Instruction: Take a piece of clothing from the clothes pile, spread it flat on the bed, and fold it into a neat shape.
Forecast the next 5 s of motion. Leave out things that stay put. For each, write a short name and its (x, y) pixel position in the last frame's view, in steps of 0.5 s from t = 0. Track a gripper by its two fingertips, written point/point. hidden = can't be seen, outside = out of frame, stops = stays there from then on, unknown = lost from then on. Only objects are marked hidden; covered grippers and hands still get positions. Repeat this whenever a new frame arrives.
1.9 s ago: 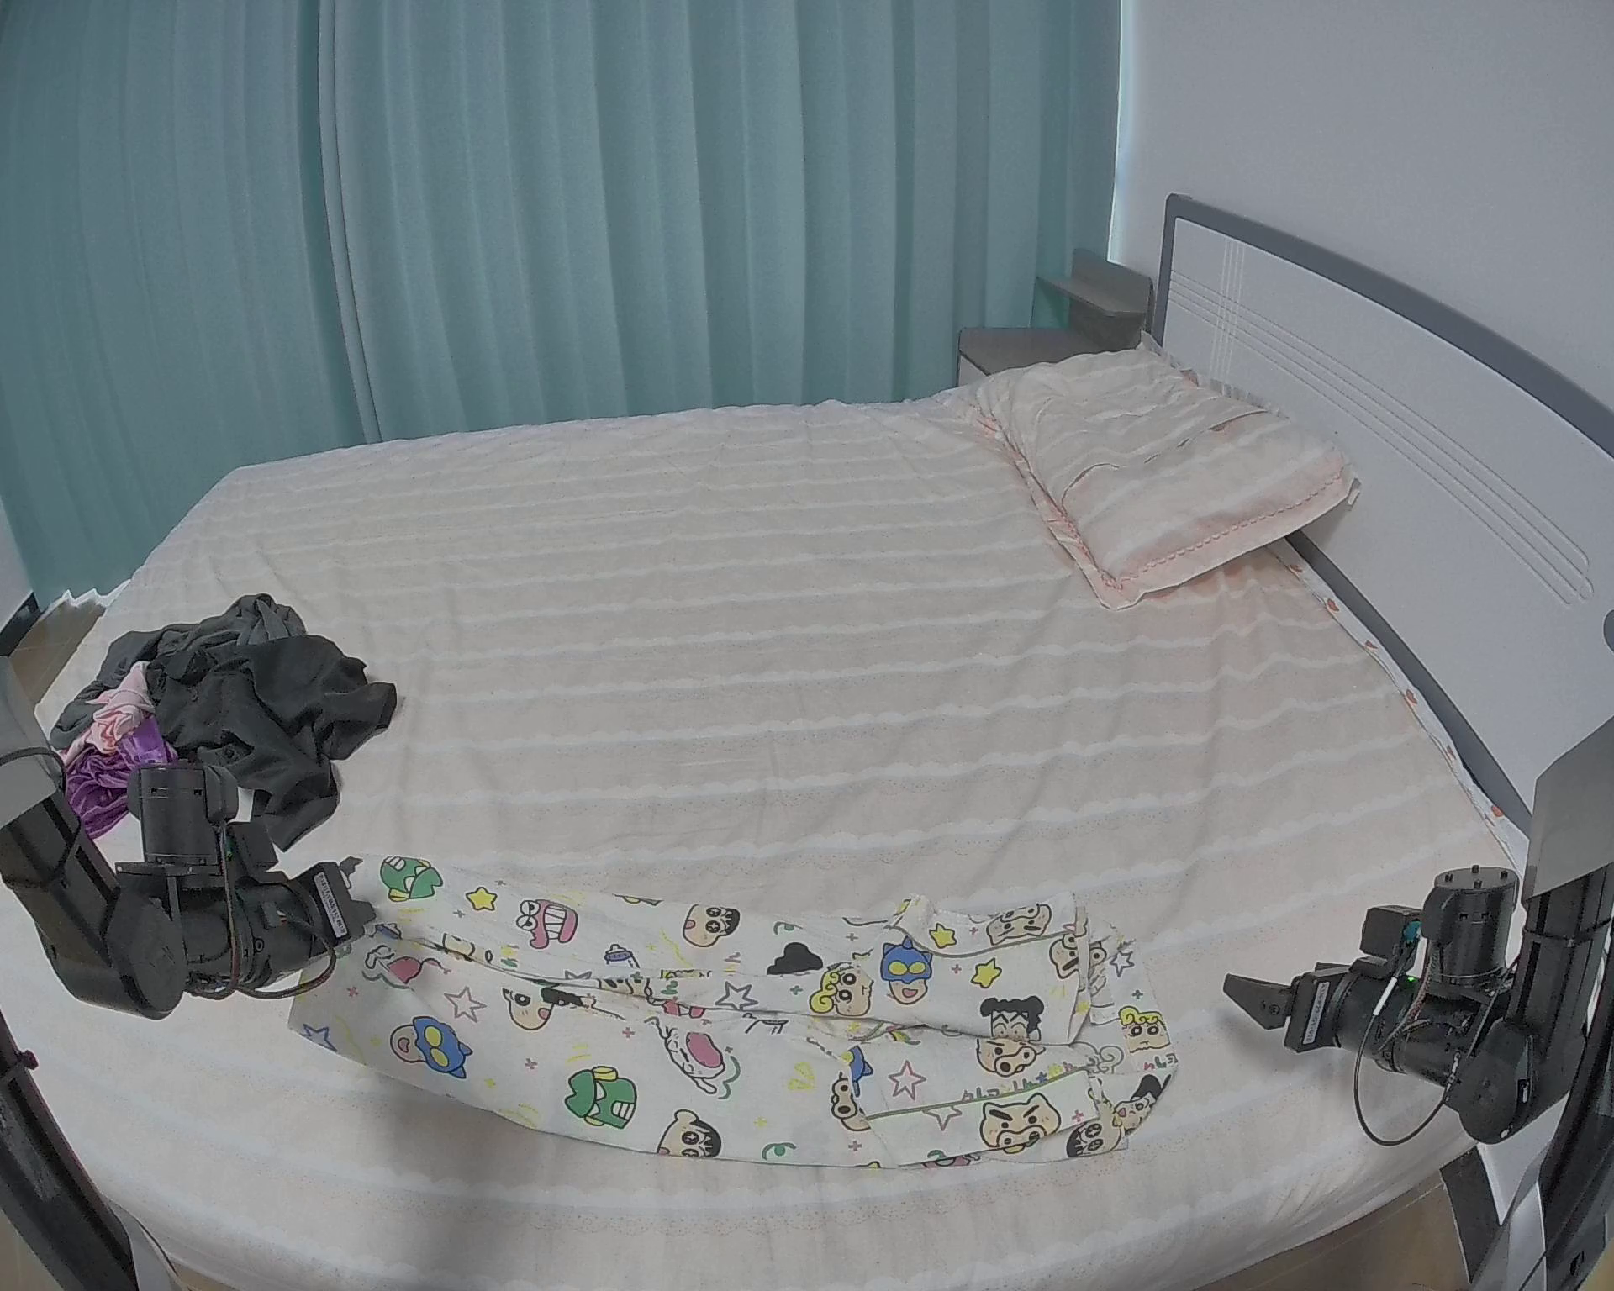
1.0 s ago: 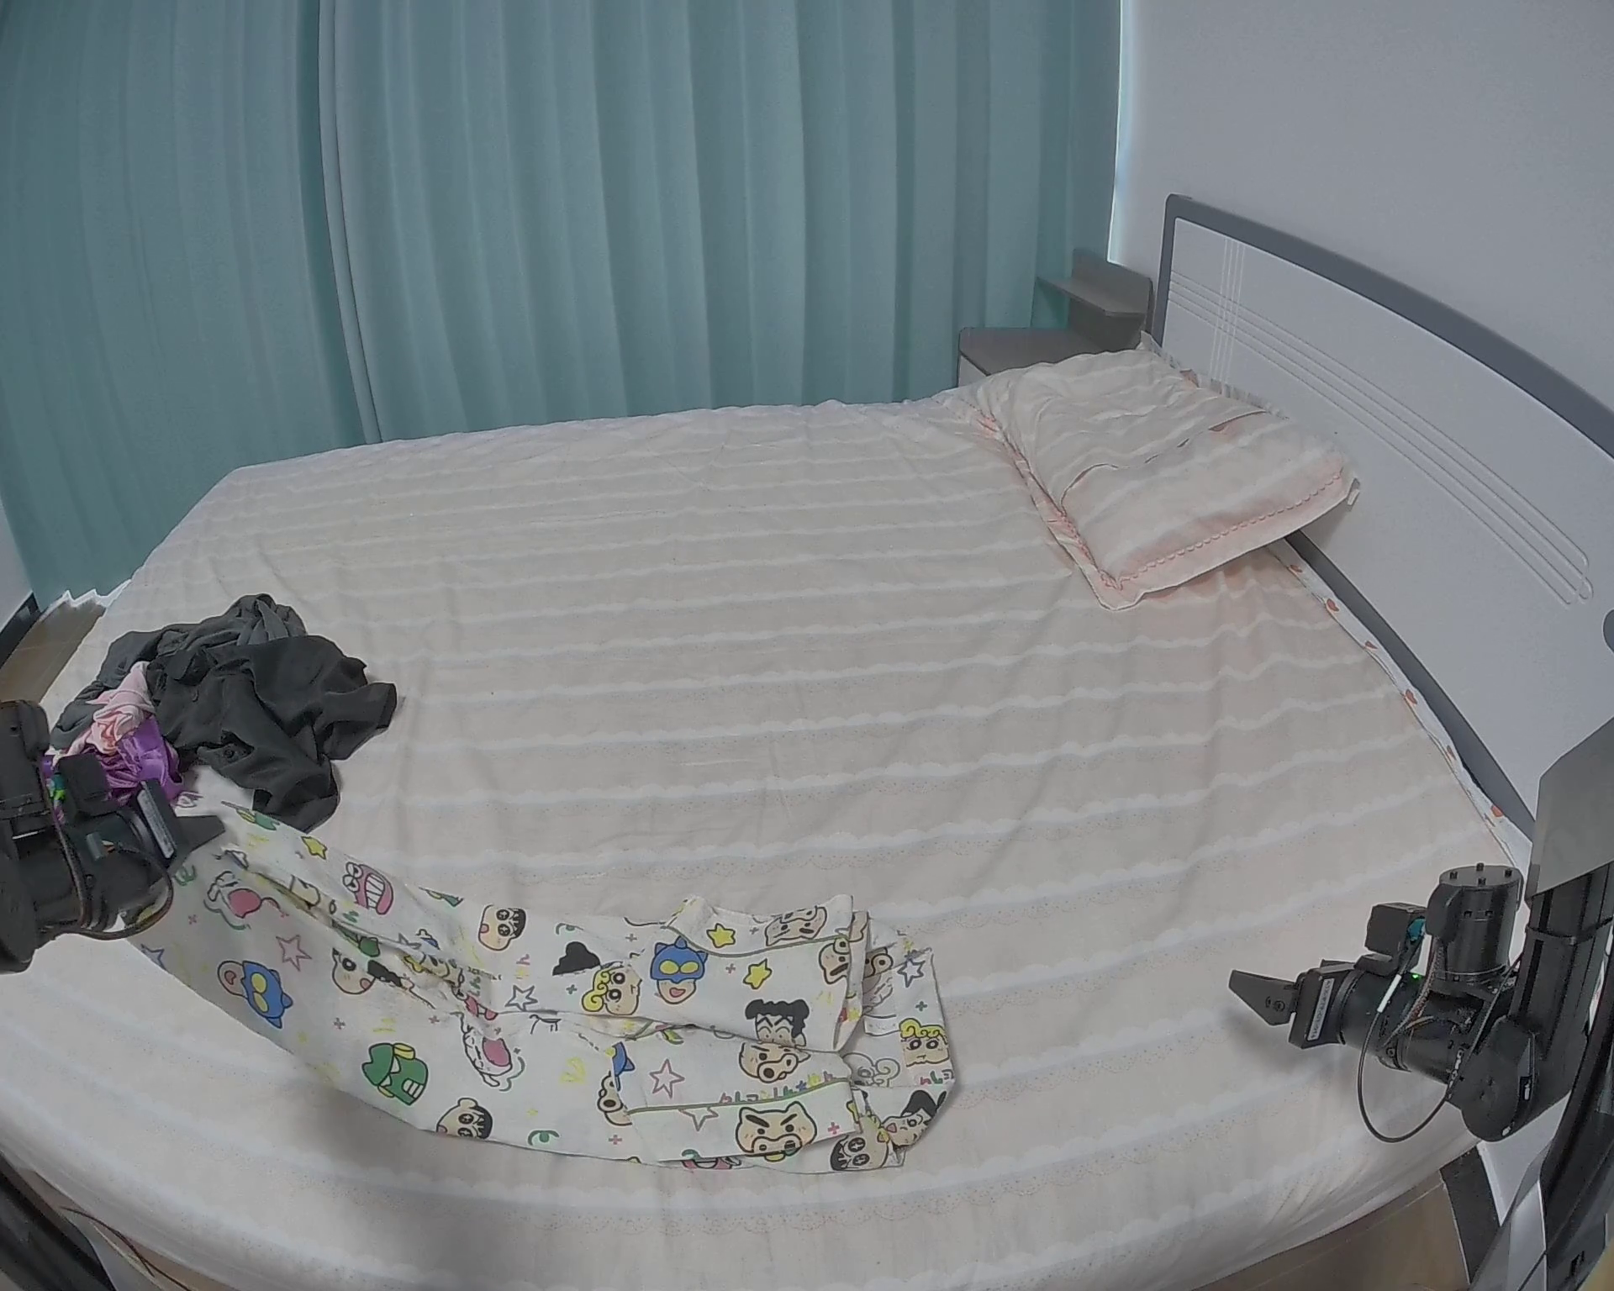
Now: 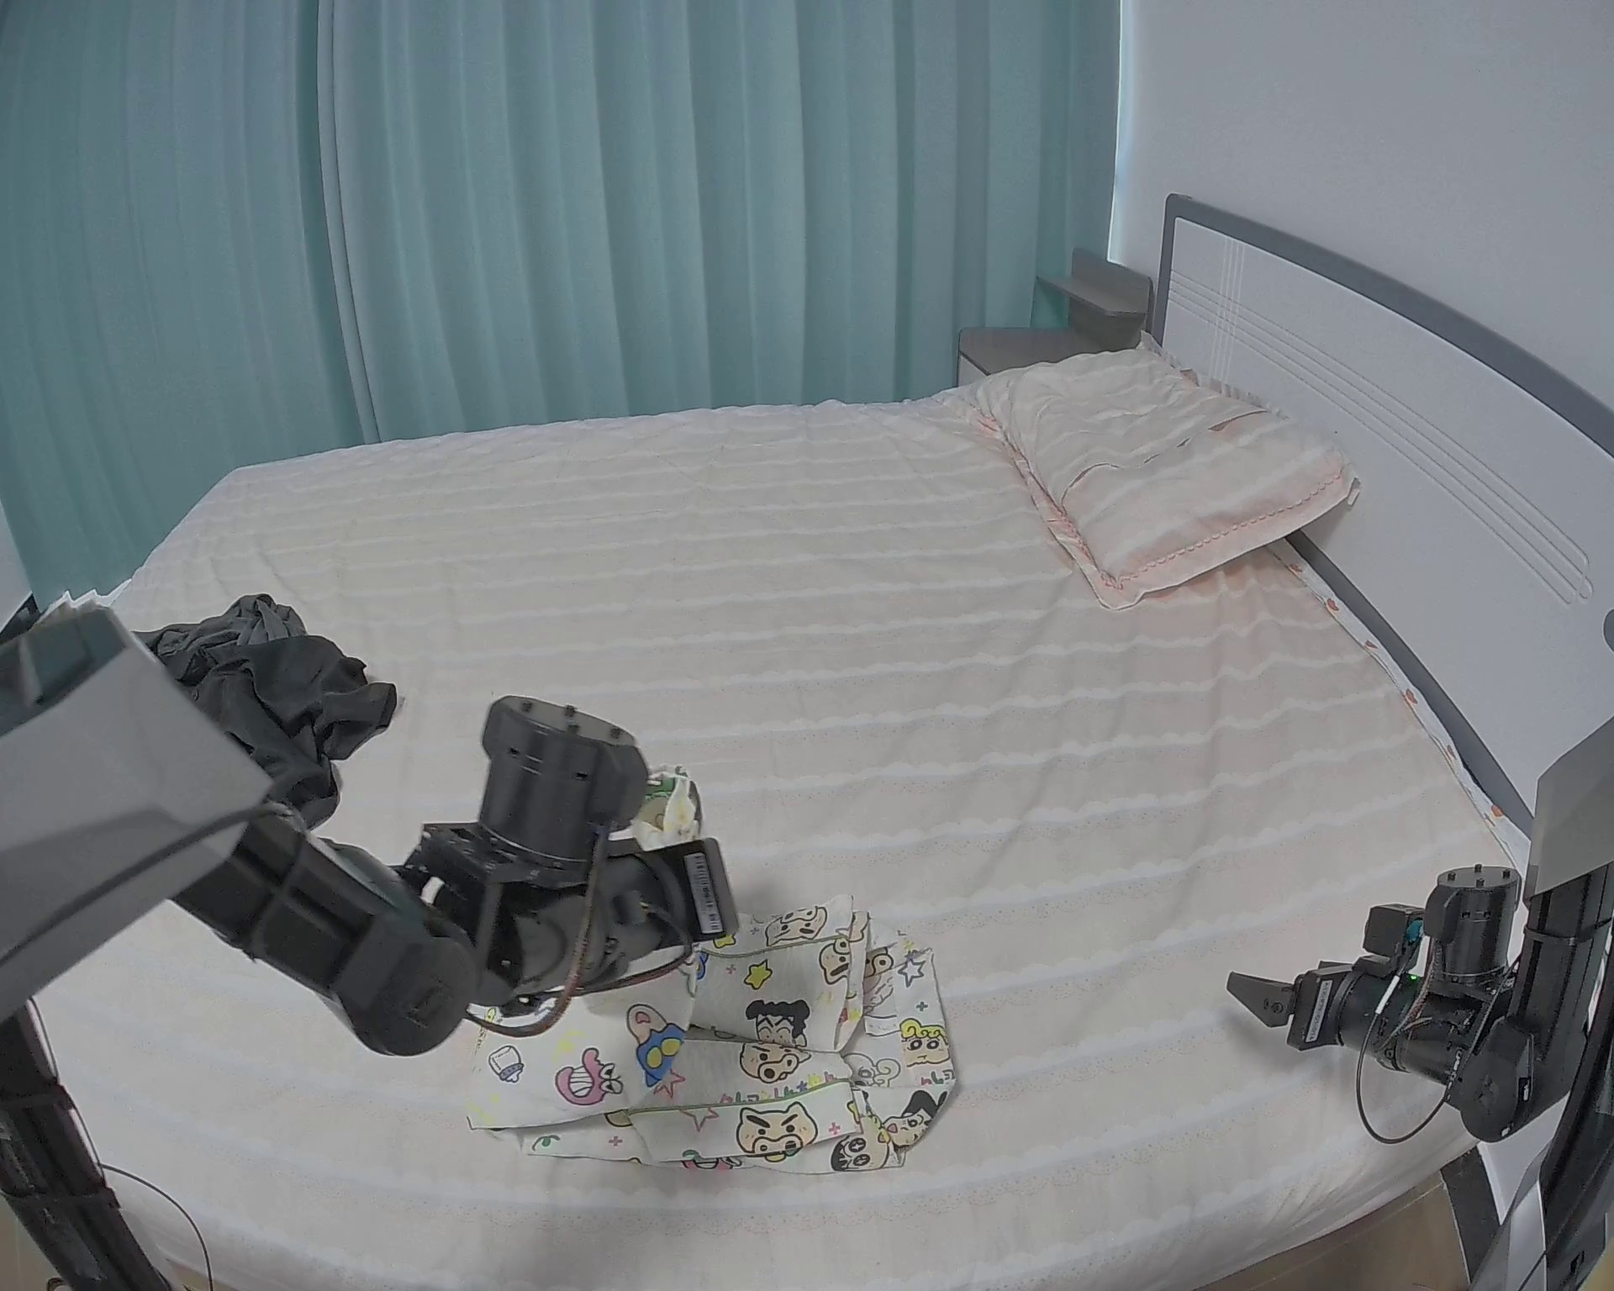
white cartoon-print garment: (699, 1014) (724, 1014) (729, 1024) (730, 1018) (735, 991) (743, 983) (799, 985) (844, 991) (890, 997) (918, 1001) (918, 1001)
robot's left gripper: (706, 885)/(714, 884) (790, 922)/(801, 921) (743, 954)/(877, 929) (630, 1009)/(758, 955) (579, 1032)/(688, 956) (586, 1039)/(684, 953) (581, 1043)/(672, 954) (610, 1071)/(697, 986) (606, 1084)/(694, 1001) stops
robot's right gripper: (1234, 978)/(1321, 969) (1232, 981)/(1319, 971) (1231, 982)/(1318, 973) (1219, 989)/(1306, 978) (1180, 975)/(1264, 979) (1148, 955)/(1229, 970) (1050, 966)/(1135, 980) (990, 1016)/(1081, 1021) (1044, 1039)/(1055, 1039) (1079, 1049)/(1084, 1049) (1037, 1064)/(1125, 1067)

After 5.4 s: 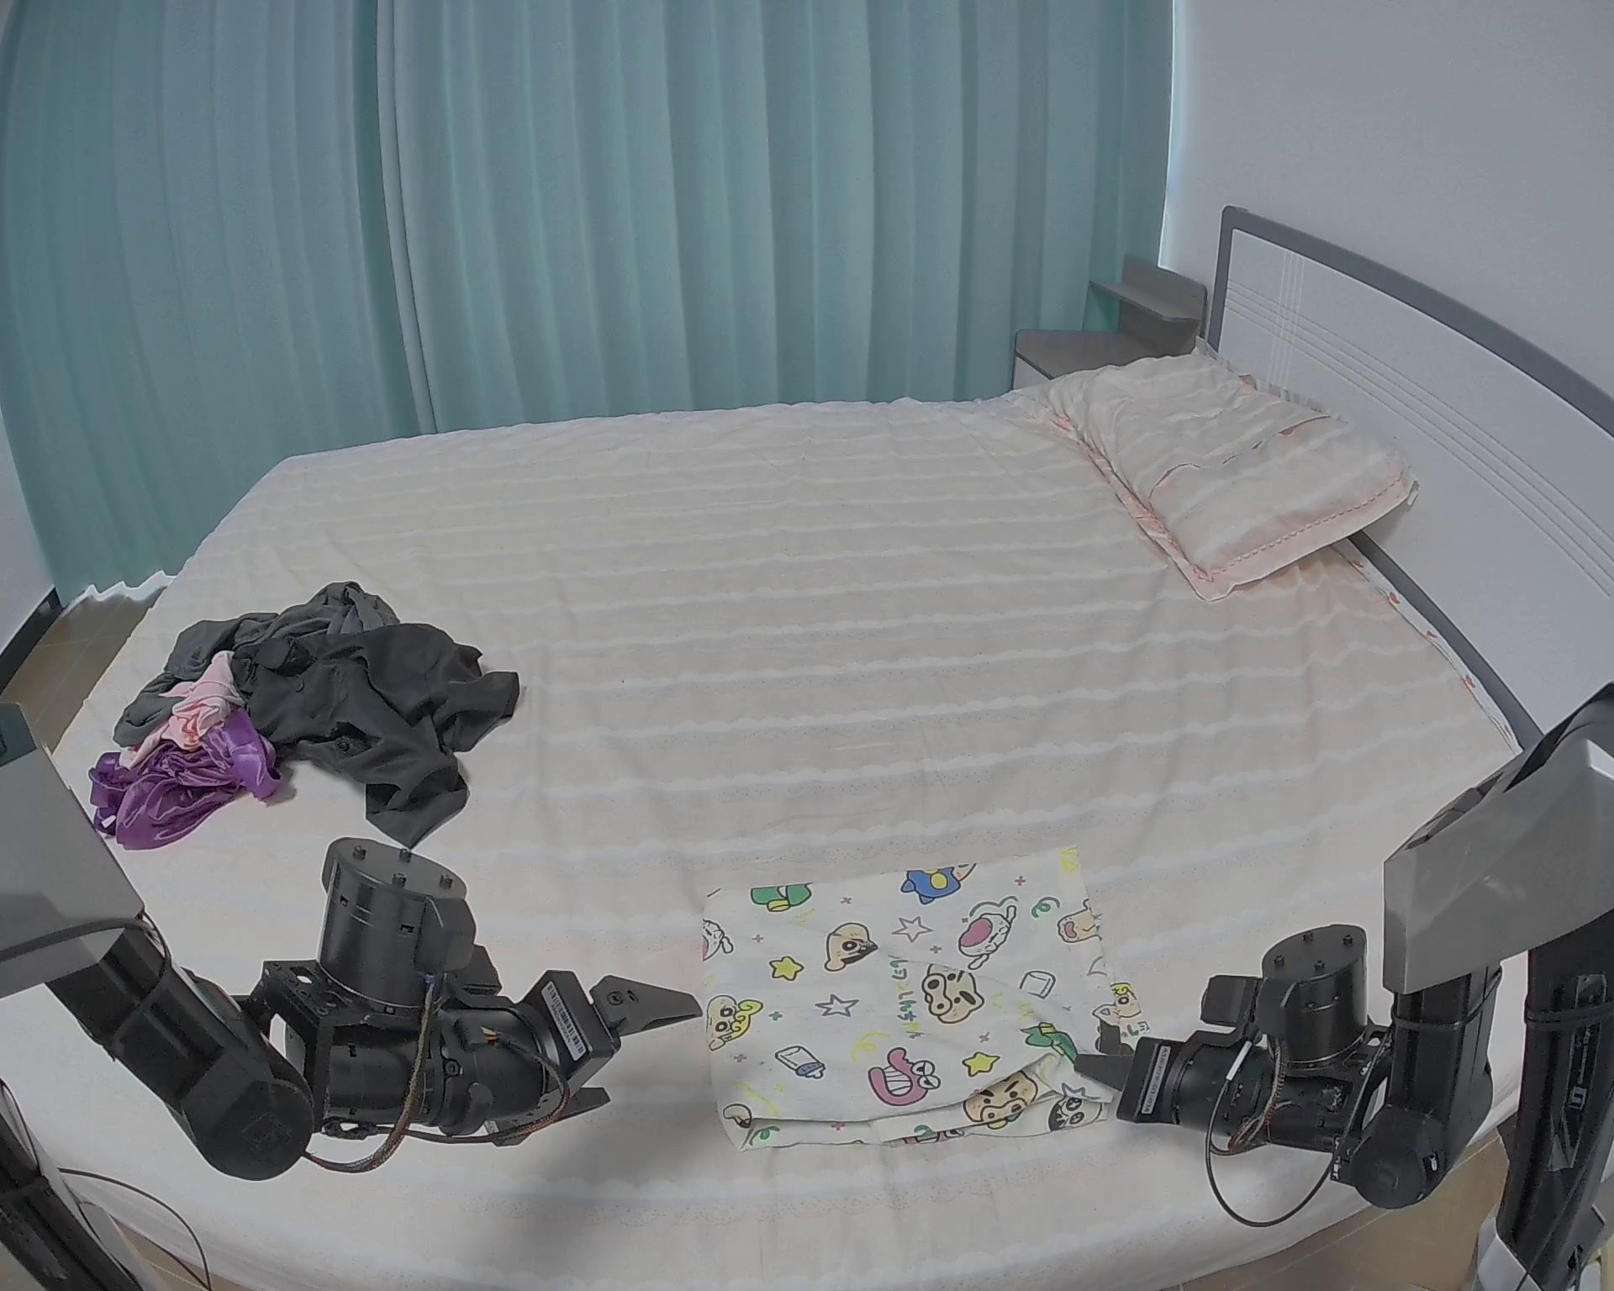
robot's right gripper: (1082, 1059)/(1092, 1060) (1119, 1053)/(1122, 1053) (1122, 1088)/(1142, 1086) (1065, 918)/(1149, 926) (1024, 848)/(1106, 865) (1055, 869)/(1065, 870) (1084, 849)/(1087, 850) (1087, 842)/(1091, 843) (1058, 845)/(1135, 867) (1053, 940)/(1133, 950) (1080, 969)/(1117, 971)

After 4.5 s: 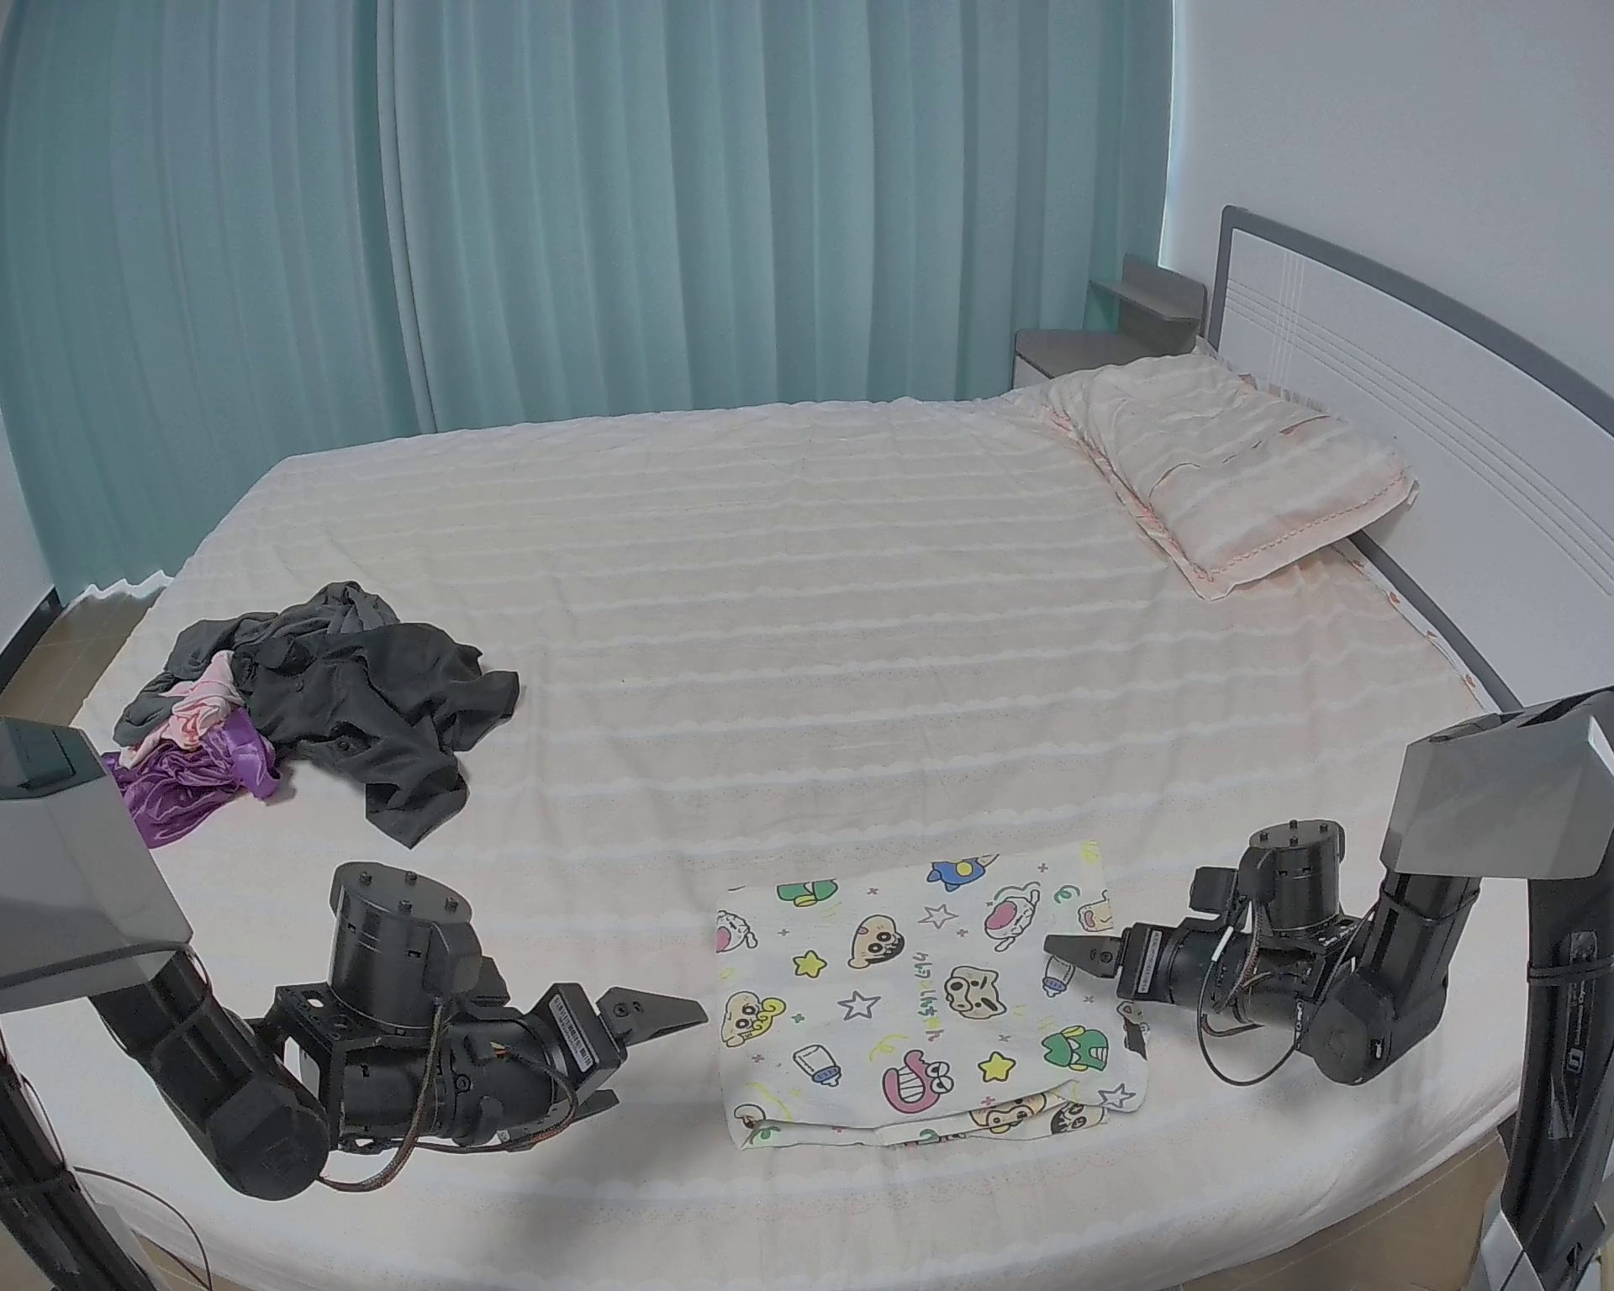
white cartoon-print garment: (928, 1001) (931, 1002) (933, 1003) (931, 1003) (929, 1003) (914, 1008) (890, 1016) (890, 1016) (889, 1018) stops
robot's left gripper: (613, 1094)/(699, 1017) (614, 1094)/(699, 1016) (613, 1094)/(699, 1017) (621, 1068)/(709, 991) (672, 1053)/(773, 994) (682, 1062)/(785, 1006) (658, 1036)/(761, 985) (662, 1035)/(766, 990) (699, 1024)/(775, 992) (725, 1014)/(734, 1010) (713, 1023)/(723, 1019)
robot's right gripper: (1053, 940)/(1133, 950) (1080, 969)/(1117, 971) (1125, 985)/(1129, 985) (1090, 978)/(1161, 973) (1079, 974)/(1161, 970) (1070, 976)/(1152, 971) (1035, 988)/(1118, 988) (1021, 1015)/(1106, 1011) stops

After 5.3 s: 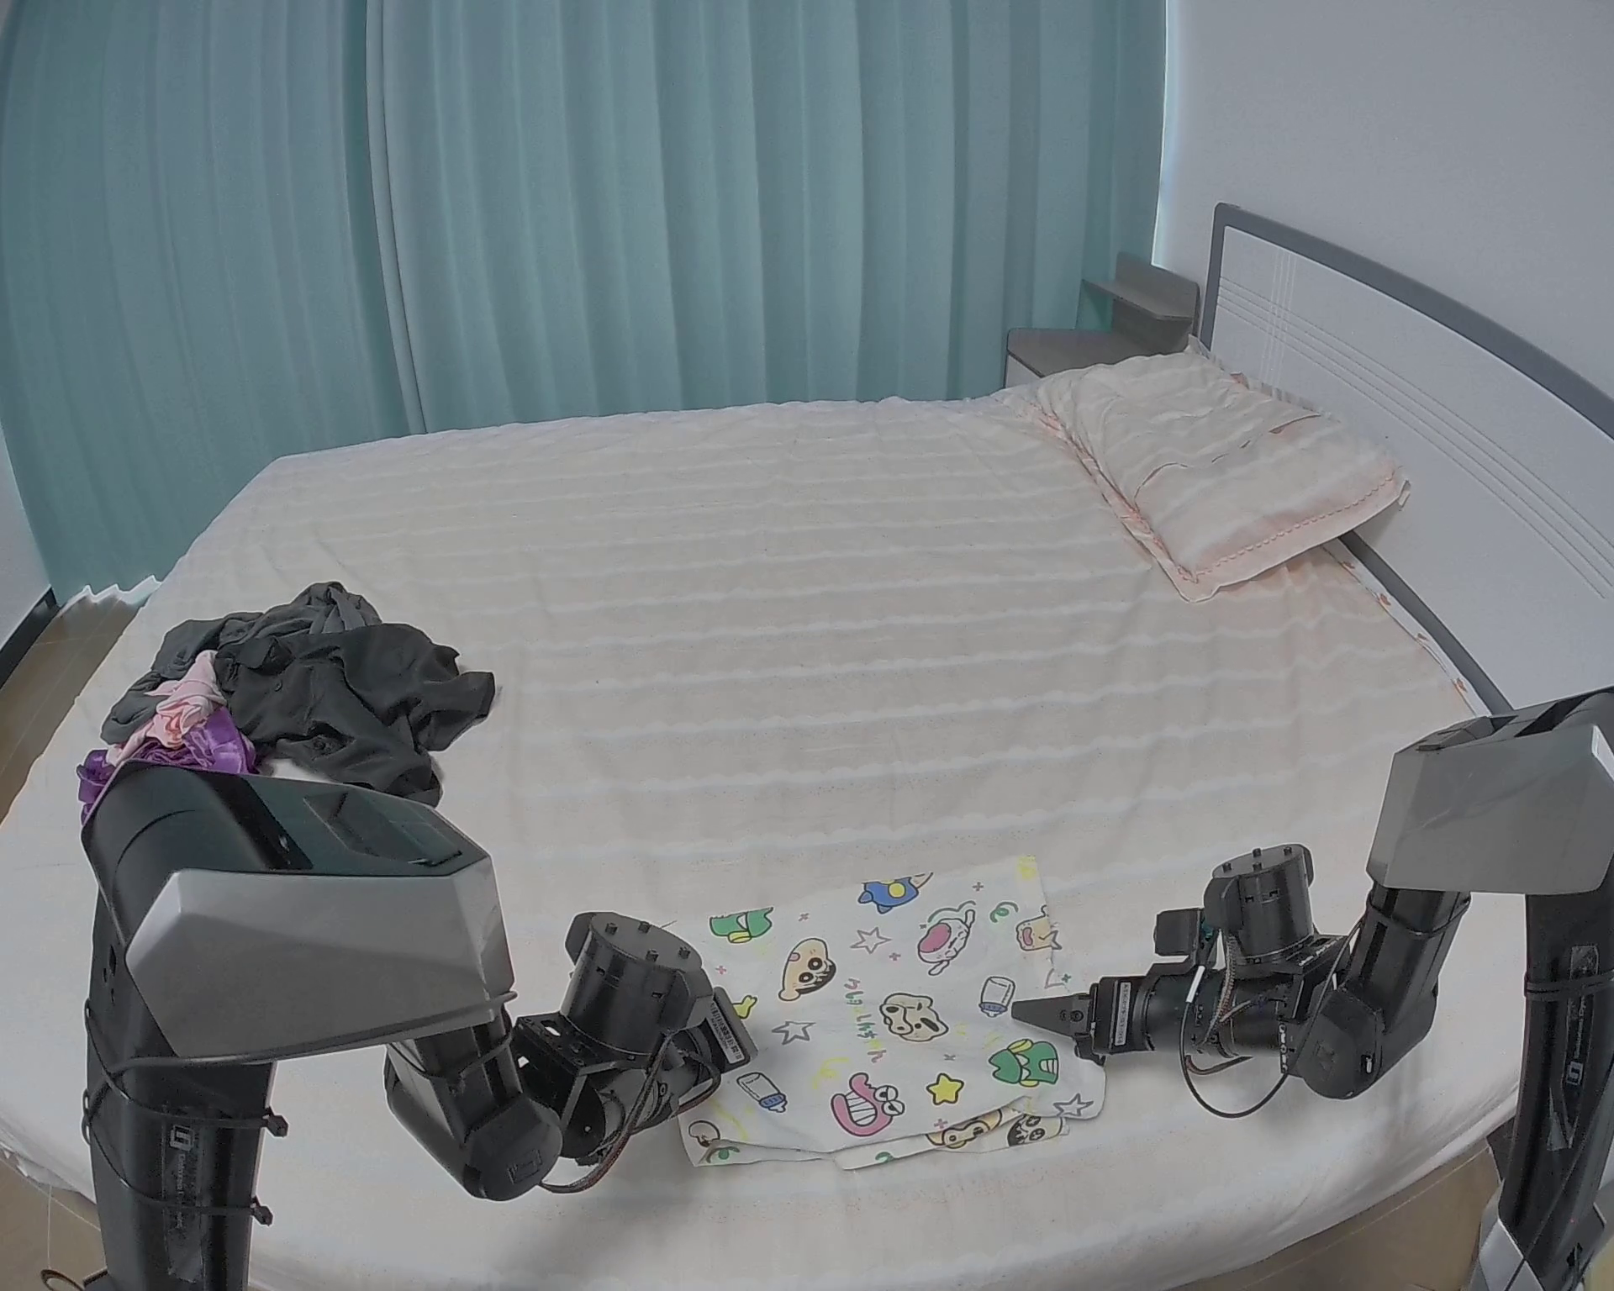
white cartoon-print garment: (873, 1019) (860, 1003) (852, 998) (837, 1006) (830, 1011) (827, 1014) (825, 1016) (829, 1025) stops
robot's left gripper: (709, 1024)/(719, 1020) (693, 1012)/(702, 1008) (680, 1007)/(689, 1003) (664, 1002)/(673, 997) (654, 1006)/(663, 1001) (652, 1009)/(661, 1004) (649, 1014)/(659, 1009) (619, 1035)/(692, 999) (601, 1034)/(694, 977) (592, 1009)/(677, 941) (590, 1006)/(674, 937)
robot's right gripper: (1017, 1006)/(1103, 1003) (1017, 1006)/(1102, 1003) (1017, 972)/(1099, 976) (1017, 970)/(1098, 977) (1017, 971)/(1098, 977) (1017, 971)/(1098, 977) (1017, 971)/(1098, 977) (1026, 972)/(1107, 978) (1001, 1078)/(1089, 1057) (962, 1123)/(1050, 1088) (1014, 1113)/(1019, 1111)

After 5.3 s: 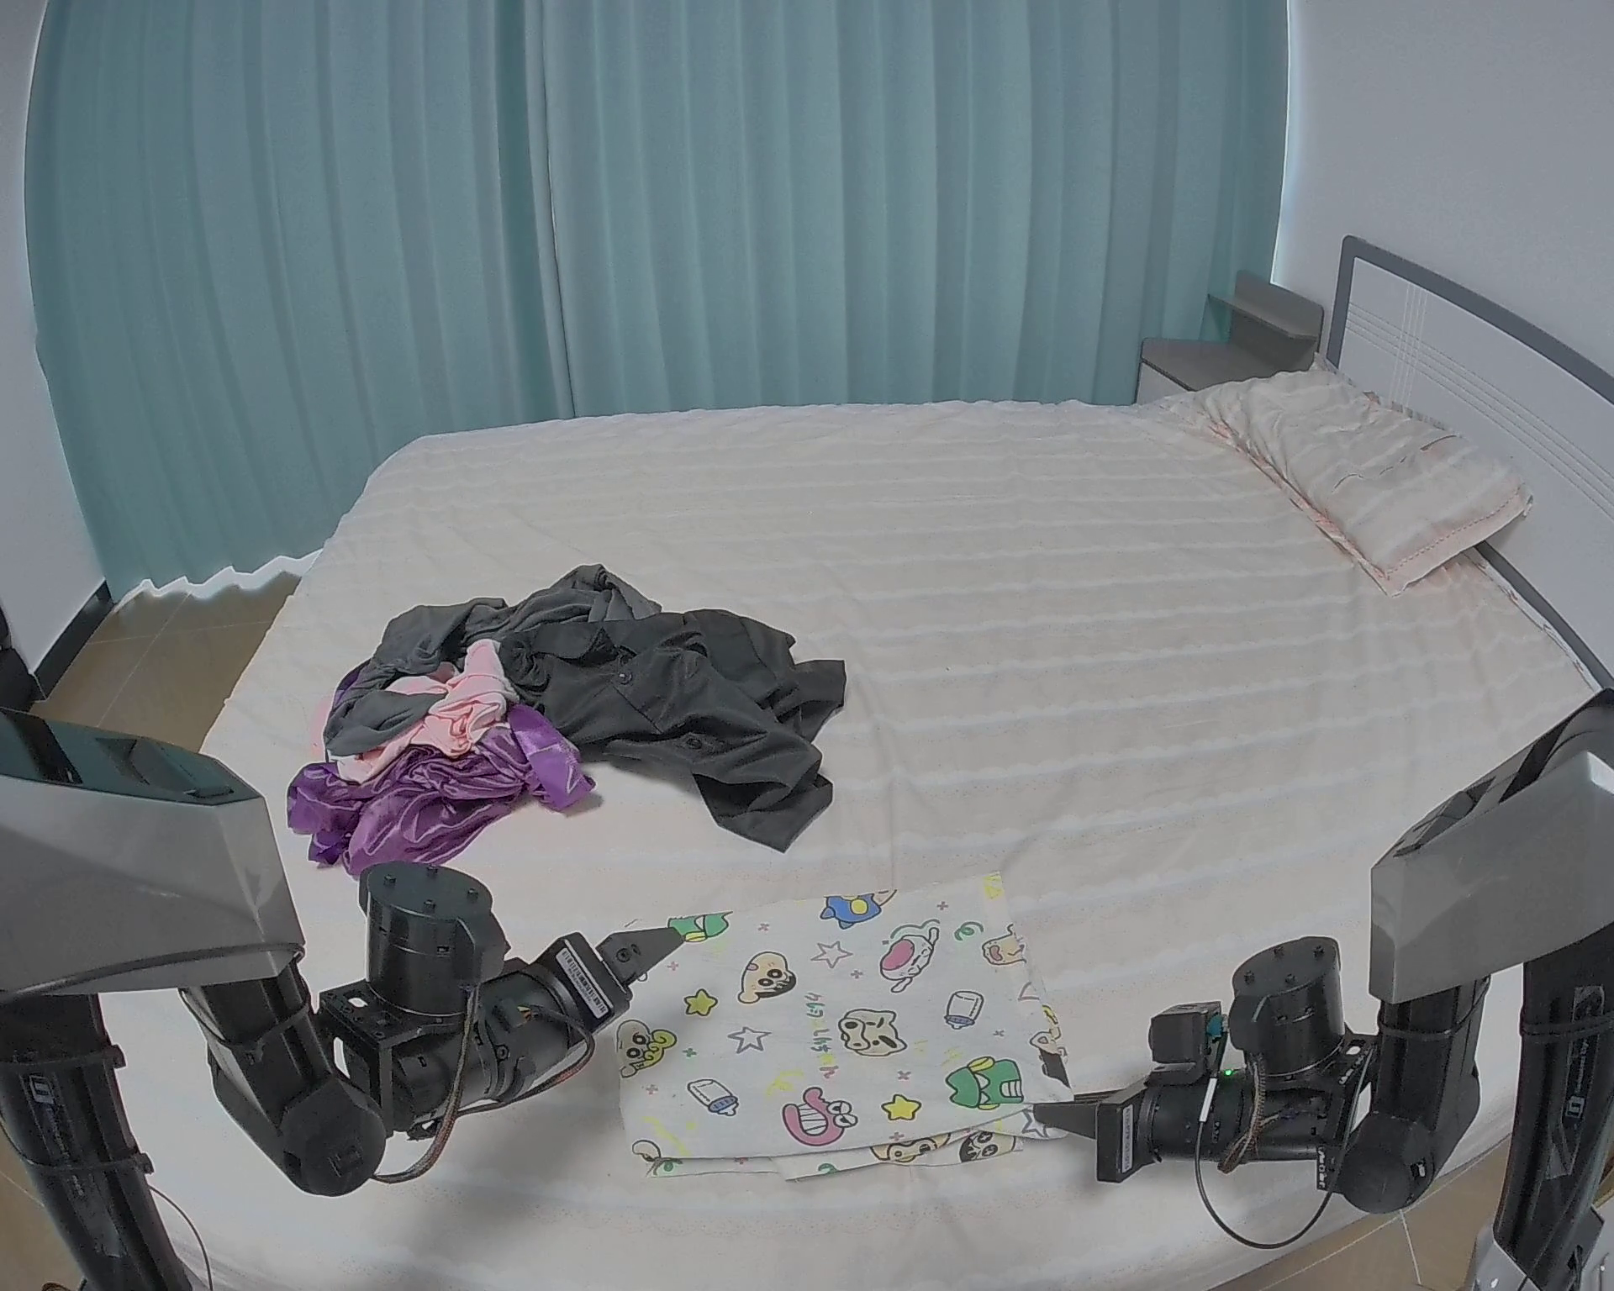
robot's left gripper: (589, 1008)/(673, 940) (590, 1011)/(674, 943) (600, 1018)/(682, 949) (602, 1018)/(682, 947) (601, 1017)/(681, 946) (600, 1017)/(679, 945) (599, 1017)/(679, 946) (599, 1017)/(679, 946) (595, 1002)/(674, 930) (513, 864)/(607, 800) (282, 750)/(378, 664)
robot's right gripper: (1040, 1108)/(1045, 1105) (1032, 1130)/(1088, 1102) (1001, 973)/(1091, 954) (947, 896)/(1039, 905) (926, 903)/(1015, 912) (974, 900)/(978, 900) (998, 890)/(1003, 890) (1008, 883)/(1012, 883) (979, 842)/(1073, 860) (1138, 756)/(1234, 788) (1378, 769)/(1453, 782)

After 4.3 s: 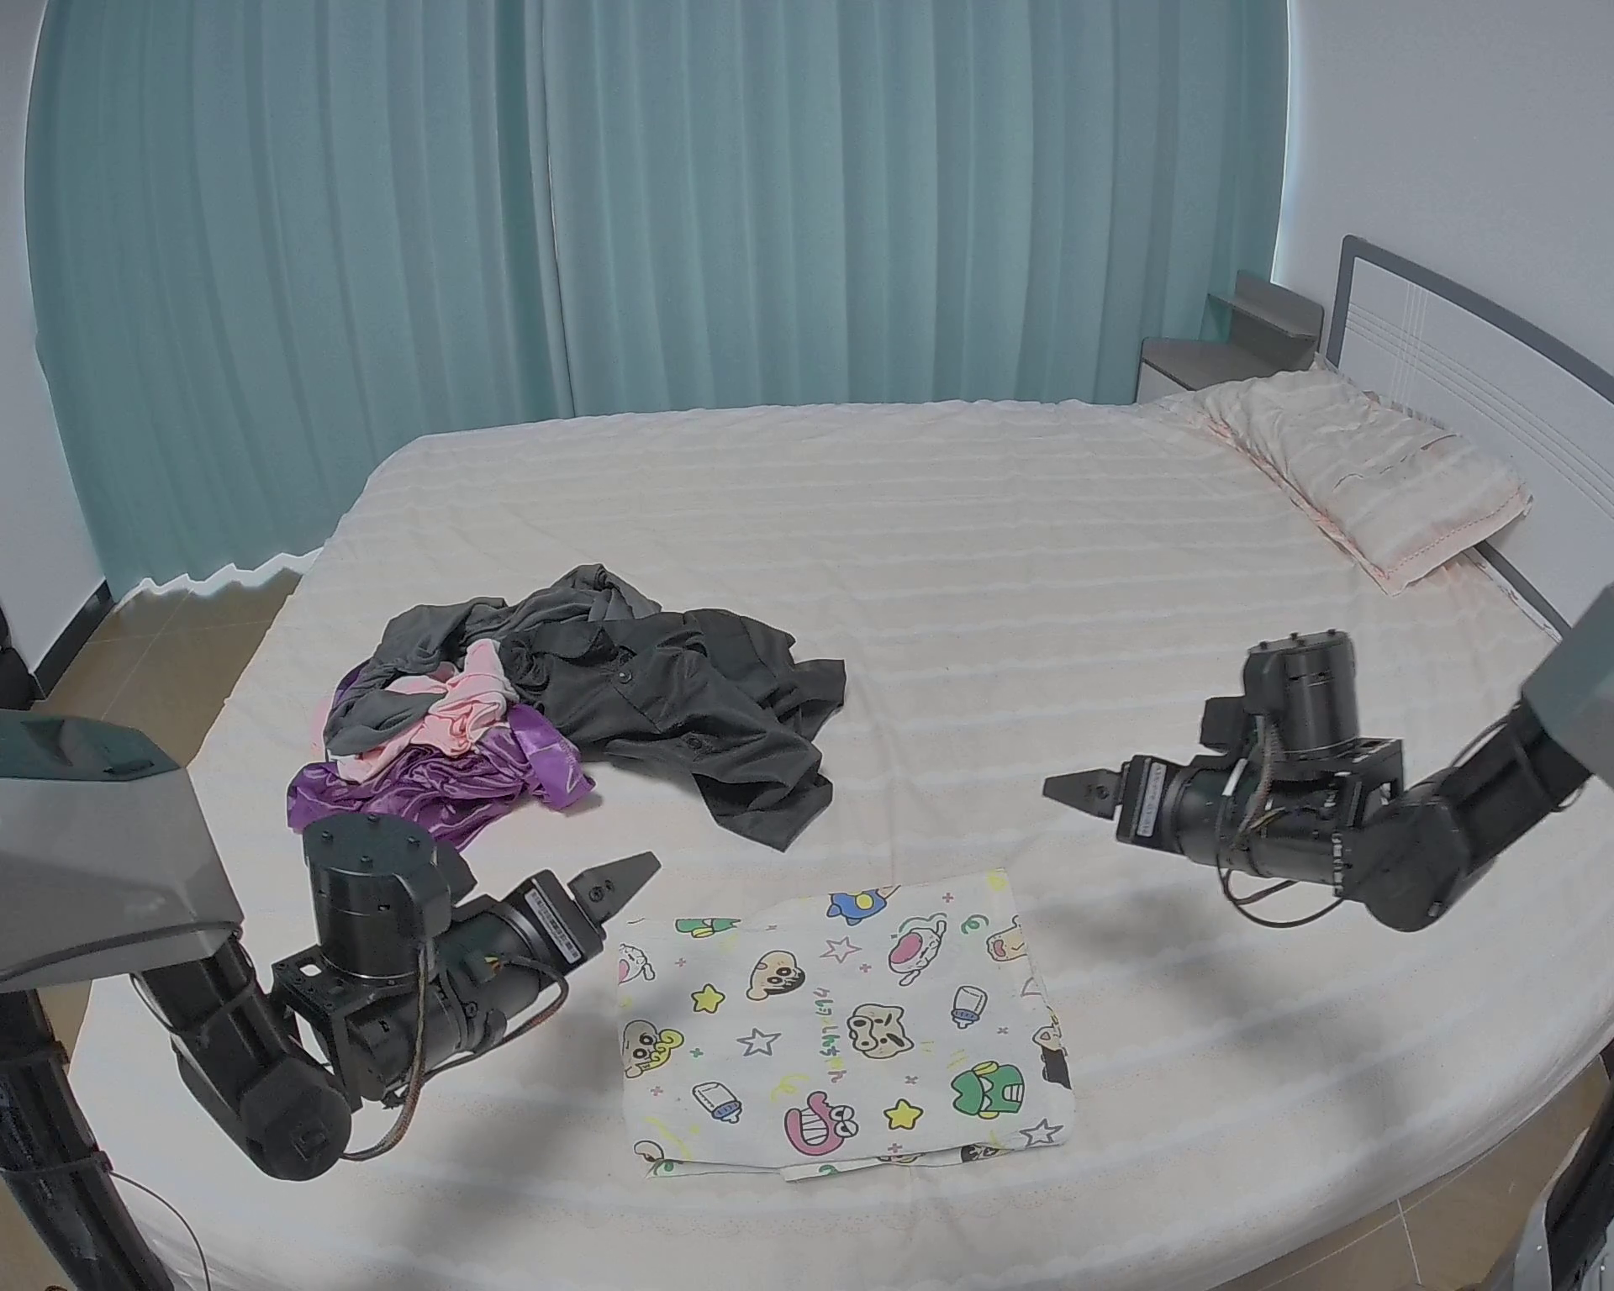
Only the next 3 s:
robot's left gripper: (560, 925)/(648, 861) (389, 776)/(488, 698) (118, 800)/(193, 731) outside/(2, 892) outside/(1, 1007) outside/(61, 1038) (19, 1050)/(125, 1085)
robot's right gripper: (1055, 784)/(1153, 811) (1295, 735)/(1378, 764) (1471, 868)/(1537, 848) (1491, 1114)/(1577, 1036) (1512, 1112)/(1606, 1039) (1516, 1103)/(1605, 1040) (1487, 1134)/(1572, 1050)

